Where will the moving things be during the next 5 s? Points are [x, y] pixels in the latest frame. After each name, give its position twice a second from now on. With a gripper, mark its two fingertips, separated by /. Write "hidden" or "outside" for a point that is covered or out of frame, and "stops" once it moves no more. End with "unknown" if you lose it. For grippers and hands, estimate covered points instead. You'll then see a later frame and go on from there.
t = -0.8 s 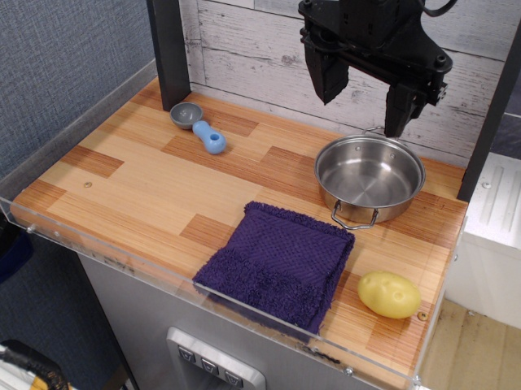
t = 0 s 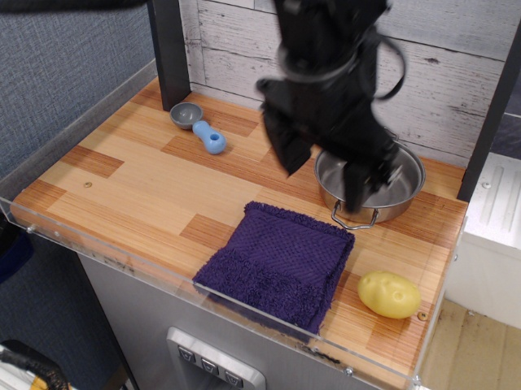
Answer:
purple folded towel: [278, 265] [278, 265] [279, 265] [279, 264] [285, 256] [260, 241] [209, 221] [164, 206] [126, 195] [106, 187] [103, 186]
black robot gripper: [291, 174]/[353, 212] [255, 223]/[314, 264] [248, 243]/[303, 282] [248, 256]/[300, 293] [255, 253]/[306, 286] [231, 239]/[281, 267] [180, 222]/[228, 245] [133, 209]/[182, 228] [90, 200]/[140, 214] [68, 187]/[117, 198] [64, 159]/[116, 168]

